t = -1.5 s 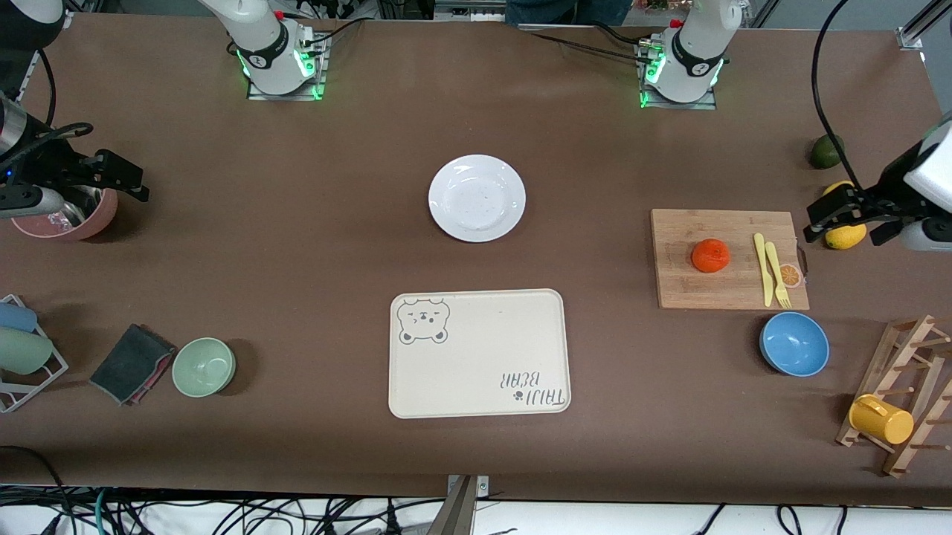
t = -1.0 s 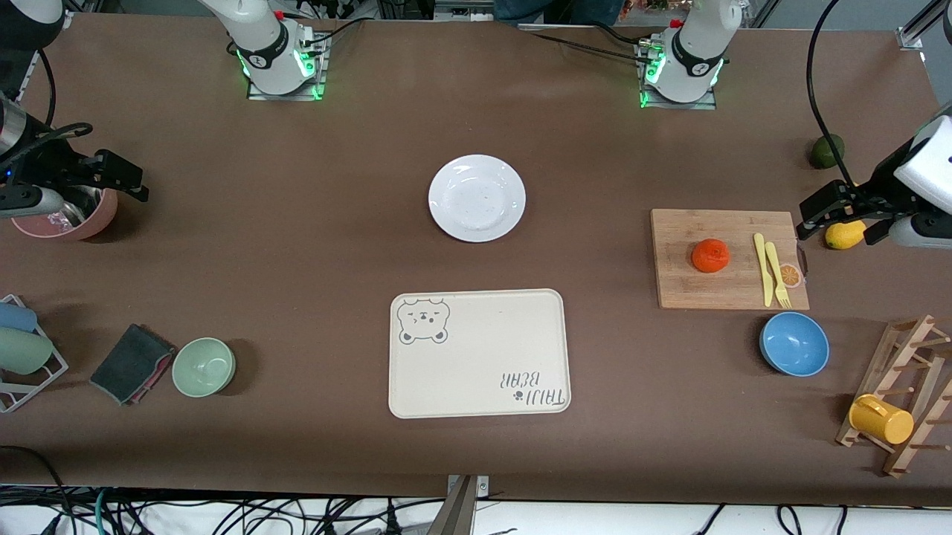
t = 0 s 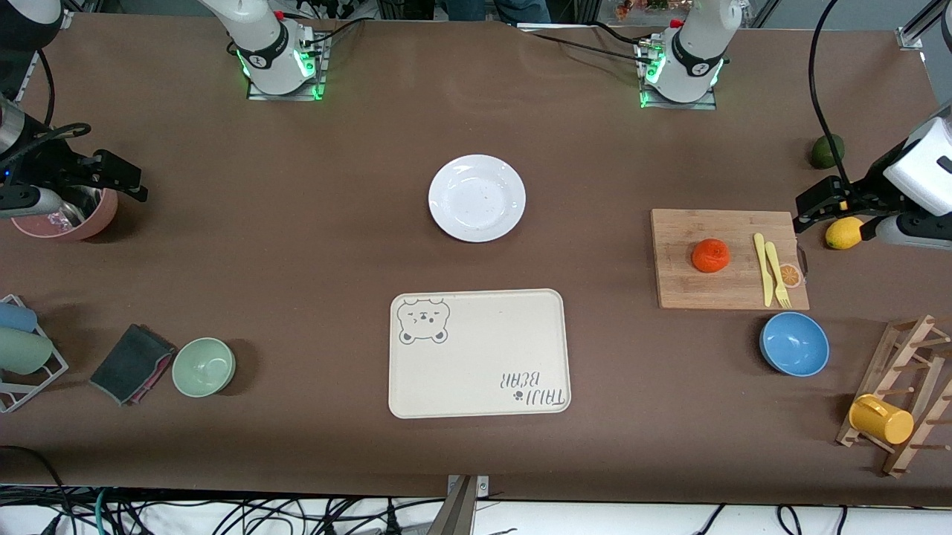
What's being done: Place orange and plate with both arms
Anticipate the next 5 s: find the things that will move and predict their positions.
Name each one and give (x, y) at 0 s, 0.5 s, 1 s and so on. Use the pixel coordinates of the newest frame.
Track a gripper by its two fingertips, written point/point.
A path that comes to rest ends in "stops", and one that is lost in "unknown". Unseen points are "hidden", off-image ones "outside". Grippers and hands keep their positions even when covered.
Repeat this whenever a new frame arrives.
robot's left gripper: (798, 226)/(860, 233) (810, 214)/(871, 224) (813, 208)/(875, 217) (813, 208)/(876, 217) (813, 208)/(875, 217) (808, 206)/(870, 216) (805, 203)/(865, 213) (785, 217)/(840, 226) (742, 238)/(789, 248) (709, 241)/(751, 247) (695, 248)/(734, 252)

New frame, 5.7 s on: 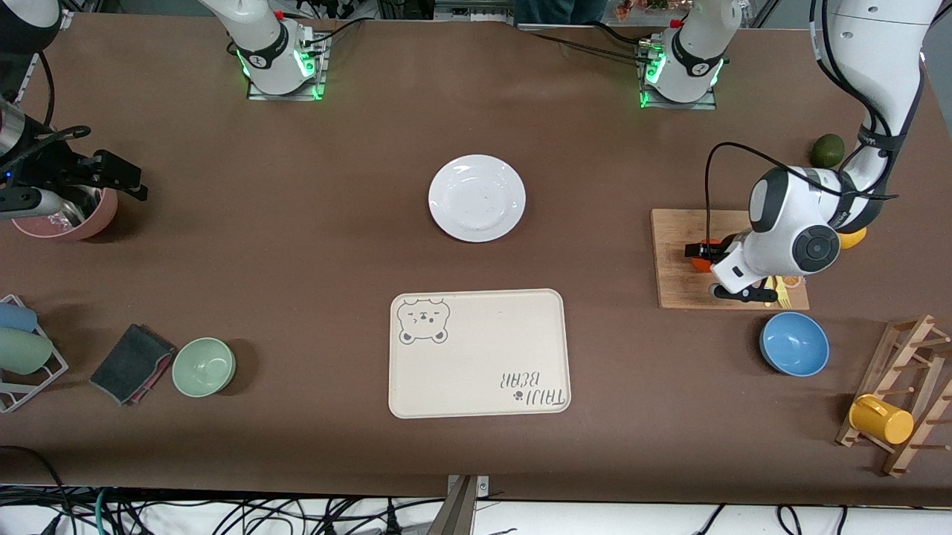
orange: (711, 256) (711, 256) (709, 259) (639, 249) hidden hidden (464, 196) stops
robot's left gripper: (691, 252)/(729, 255) (694, 253)/(726, 255) (695, 258)/(723, 260) (624, 251)/(652, 250) (531, 213)/(559, 208) (462, 191)/(488, 182) (450, 196)/(475, 187) (450, 207)/(484, 193) (513, 230)/(552, 219) (630, 255)/(674, 246) (708, 261)/(756, 255)
robot's right gripper: (88, 200)/(143, 195) (88, 200)/(143, 195) (88, 200)/(143, 195) (89, 200)/(144, 195) (89, 200)/(144, 195) (88, 200)/(143, 195) (87, 200)/(142, 195) (91, 208)/(145, 204) (163, 196)/(205, 191) (296, 205)/(326, 196) (375, 226)/(397, 214)

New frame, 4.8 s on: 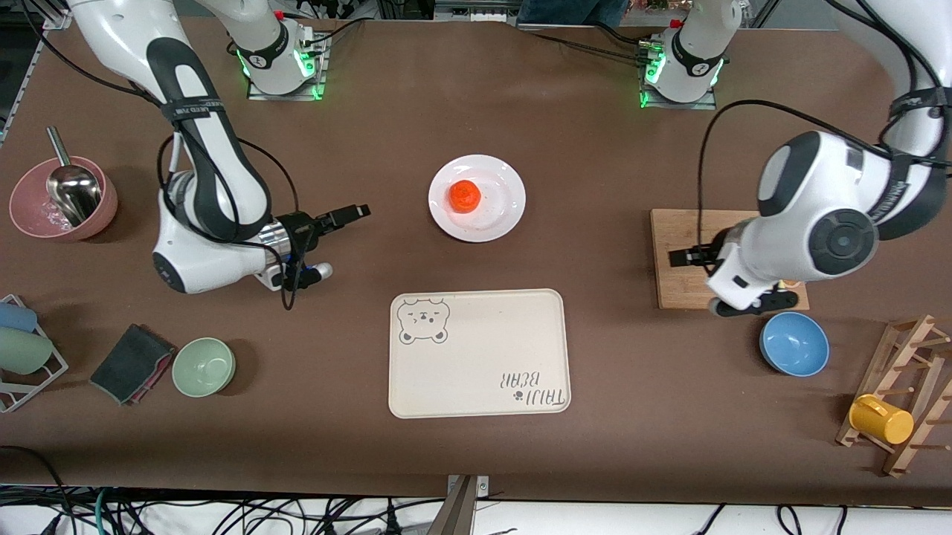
orange: (464, 196) (464, 196) (464, 196) (464, 196) (466, 194) (465, 223) (462, 263) (460, 301) (465, 328) (468, 349) (468, 350)
white plate: (476, 198) (476, 198) (476, 198) (476, 198) (479, 197) (478, 228) (474, 270) (472, 310) (475, 337) (478, 358) (478, 359)
robot's left gripper: (677, 256)/(724, 250) (735, 261)/(786, 254) (784, 257)/(836, 249) (788, 252)/(844, 243) (794, 225)/(854, 216) (803, 210)/(861, 210) (802, 207)/(862, 207) (805, 200)/(865, 200) (806, 206)/(865, 207) (809, 216)/(869, 219) (817, 219)/(881, 224)
robot's right gripper: (342, 220)/(366, 209) (405, 226)/(427, 213) (422, 229)/(440, 214) (435, 222)/(447, 210) (448, 210)/(449, 209) (449, 220)/(449, 219) (441, 251)/(441, 251) (426, 318)/(427, 317) (433, 352)/(433, 352) (438, 353)/(448, 350) (401, 356)/(434, 340)

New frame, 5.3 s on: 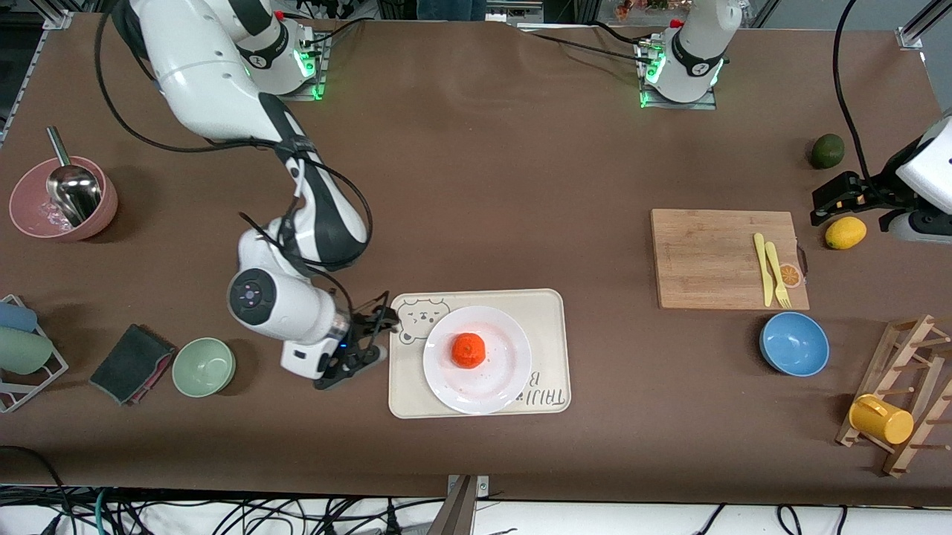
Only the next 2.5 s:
robot's right gripper: (357, 350)/(395, 330) (201, 327)/(252, 311) (125, 290)/(183, 274) (76, 202)/(132, 191) (63, 185)/(120, 177) (76, 192)/(132, 185)

